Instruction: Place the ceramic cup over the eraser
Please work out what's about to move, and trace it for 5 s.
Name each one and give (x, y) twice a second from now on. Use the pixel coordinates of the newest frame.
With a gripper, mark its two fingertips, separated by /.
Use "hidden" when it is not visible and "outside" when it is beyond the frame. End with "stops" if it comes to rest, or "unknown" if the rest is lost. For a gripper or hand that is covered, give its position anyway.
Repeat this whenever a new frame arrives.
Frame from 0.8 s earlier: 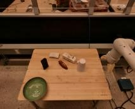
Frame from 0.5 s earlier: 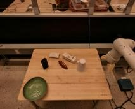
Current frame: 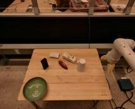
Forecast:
white ceramic cup: (81, 65) (81, 65) (81, 65) (81, 65) (81, 65) (81, 65) (81, 65) (81, 65) (79, 64) (77, 61) (73, 56)
robot's right gripper: (107, 72)/(101, 59) (108, 72)/(101, 59) (106, 70)/(100, 58) (104, 67)/(97, 55) (97, 63)/(90, 52) (92, 63)/(85, 53) (88, 65)/(80, 55) (84, 67)/(77, 59) (80, 63)/(78, 61) (77, 58)/(75, 57) (72, 53)/(71, 51)

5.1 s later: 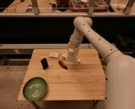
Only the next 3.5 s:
white ceramic cup: (72, 56) (66, 56) (60, 56) (55, 57) (50, 58) (47, 60) (45, 62) (44, 63)
robot's right gripper: (71, 53)/(69, 51) (66, 52)/(64, 51) (60, 53)/(58, 51) (54, 54)/(53, 52) (49, 55)/(47, 54) (44, 55)/(42, 54) (45, 59)/(40, 57) (48, 61)/(37, 56)

